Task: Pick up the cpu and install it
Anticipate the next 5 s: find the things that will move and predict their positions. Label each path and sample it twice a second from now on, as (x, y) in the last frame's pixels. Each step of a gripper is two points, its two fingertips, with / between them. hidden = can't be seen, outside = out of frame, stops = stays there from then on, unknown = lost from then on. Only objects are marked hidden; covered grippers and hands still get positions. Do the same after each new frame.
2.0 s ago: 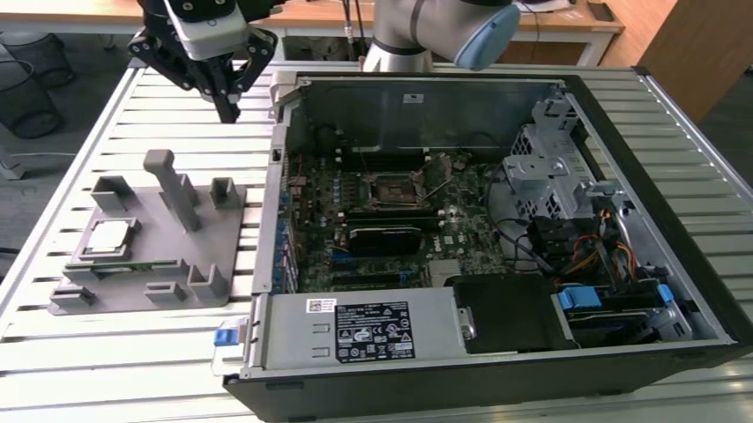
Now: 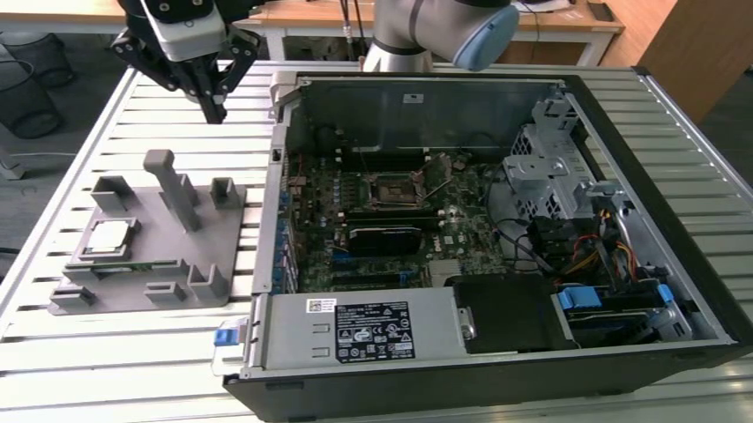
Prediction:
gripper: (220, 128)/(219, 128) (217, 128)/(216, 128) (213, 129)/(213, 129) (208, 129)/(207, 129) (204, 129)/(203, 129) (200, 130)/(199, 130) (196, 130)/(195, 130) (192, 130)/(191, 130) (188, 130)/(188, 130) (185, 131)/(184, 131) (182, 131)/(181, 131)

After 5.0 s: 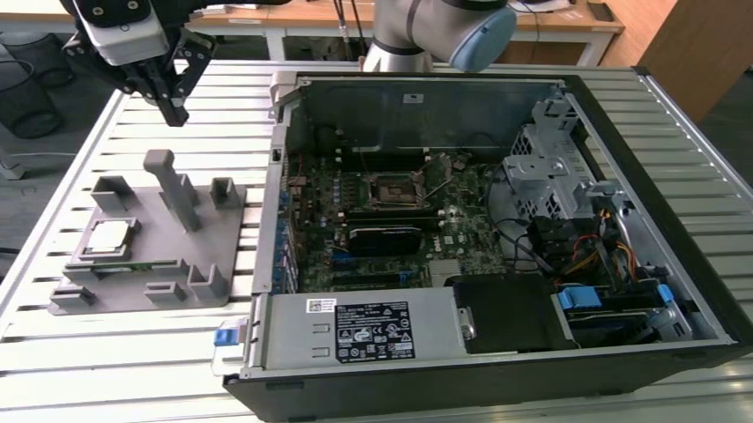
gripper: (182, 131)/(181, 131) (178, 132)/(178, 132) (174, 132)/(173, 132) (169, 132)/(169, 132) (166, 133)/(165, 133) (161, 133)/(160, 133) (156, 133)/(156, 133) (152, 134)/(151, 134) (147, 134)/(147, 134) (143, 134)/(142, 134) (139, 134)/(138, 134)

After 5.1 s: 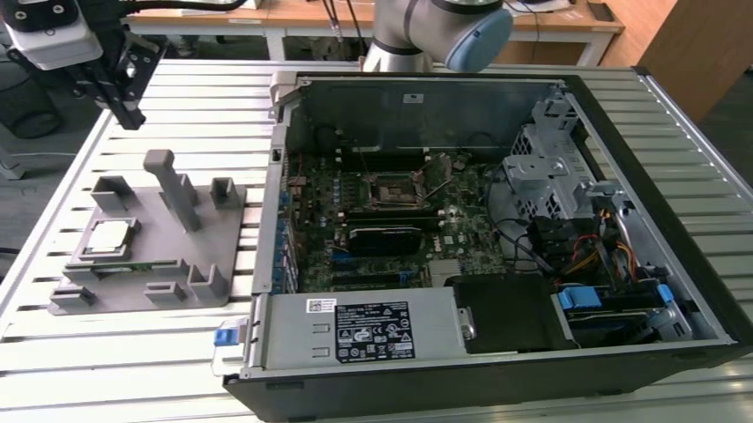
gripper: (138, 134)/(137, 134) (133, 135)/(133, 135) (129, 135)/(129, 135) (125, 135)/(124, 135) (117, 136)/(117, 136) (111, 136)/(111, 136) (106, 136)/(105, 136) (100, 137)/(99, 137) (94, 137)/(94, 137) (89, 137)/(89, 137) (85, 138)/(84, 138)

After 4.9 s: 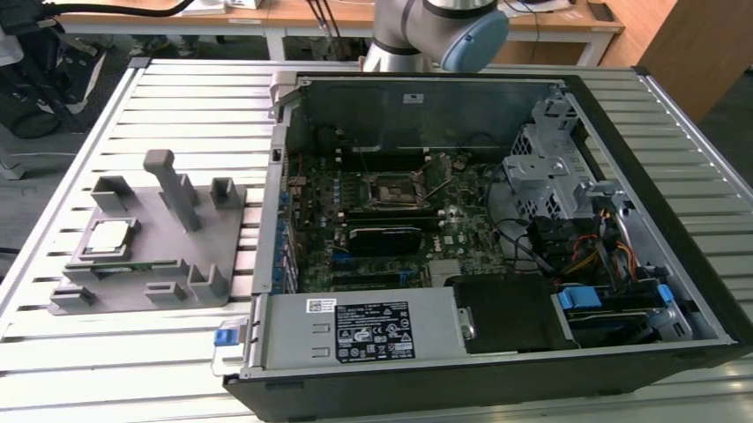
gripper: (86, 138)/(85, 138) (80, 138)/(80, 138) (74, 139)/(74, 139) (63, 145)/(63, 145) (56, 150)/(55, 150) (55, 153)/(55, 153) (56, 155)/(55, 155) (57, 157)/(56, 157) stops

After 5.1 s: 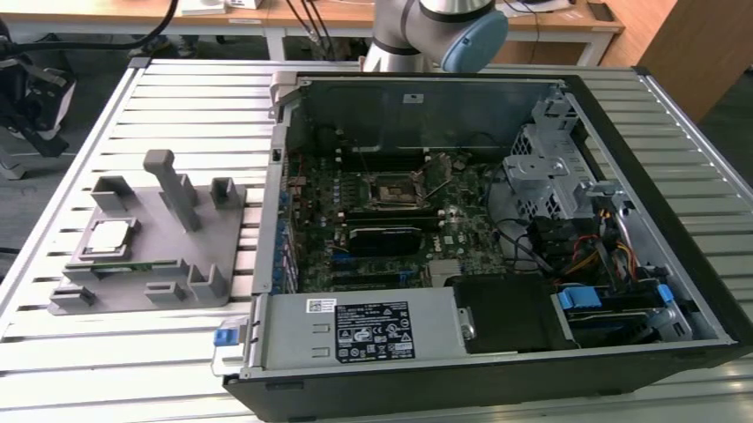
gripper: (60, 162)/(59, 162) (61, 164)/(61, 164) (63, 166)/(62, 166) (65, 168)/(64, 168) (69, 171)/(63, 171) (81, 175)/(53, 176) (92, 179)/(47, 180) (100, 181)/(40, 182) (104, 186)/(43, 187) stops

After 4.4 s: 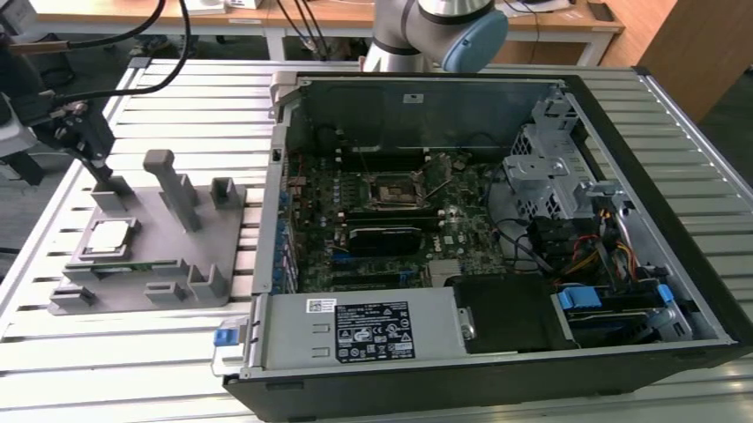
gripper: (105, 188)/(44, 189) (106, 189)/(46, 191) (107, 191)/(47, 192) (108, 192)/(48, 194) (109, 193)/(49, 195) (109, 194)/(50, 196) (110, 195)/(51, 197) stops

